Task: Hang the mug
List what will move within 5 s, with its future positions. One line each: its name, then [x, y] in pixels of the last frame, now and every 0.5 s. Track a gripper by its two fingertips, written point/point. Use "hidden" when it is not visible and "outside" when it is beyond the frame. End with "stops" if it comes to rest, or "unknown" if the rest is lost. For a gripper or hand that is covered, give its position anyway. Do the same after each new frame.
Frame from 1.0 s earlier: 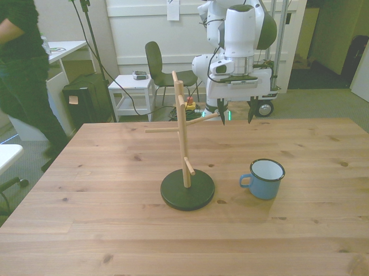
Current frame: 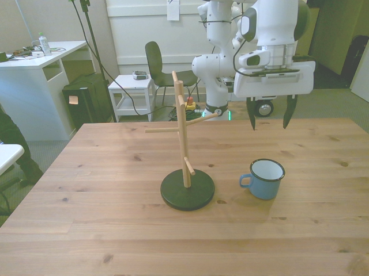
blue enamel mug: [265, 179] [265, 179] [265, 179] [265, 179] [265, 179] [265, 179] [265, 179] [265, 179] [263, 176] [257, 158] [245, 107]
gripper: [254, 127]/[283, 126] [265, 146]/[295, 145] [268, 151]/[298, 150] [271, 161]/[301, 161] [271, 170]/[300, 170] [268, 175]/[297, 176] [268, 176]/[295, 176] [274, 176]/[288, 176] [276, 175]/[277, 175] [272, 161]/[272, 161] [259, 101]/[259, 101]

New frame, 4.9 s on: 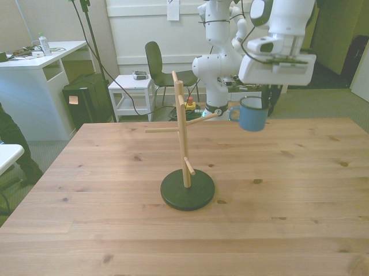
blue enamel mug: [251, 114] [221, 80] [190, 60] [170, 55] [166, 56] [171, 59] [178, 60] [185, 65] [188, 70] [188, 73] [189, 76]
gripper: [264, 112]/[264, 112] [235, 71]/[235, 71] [204, 58]/[204, 58] [182, 52]/[182, 52] [185, 56]/[185, 56] [189, 58]/[189, 58] [196, 57]/[196, 57] [203, 66]/[203, 66] [208, 71]/[208, 71] [208, 72]/[208, 72] [209, 76]/[209, 76]

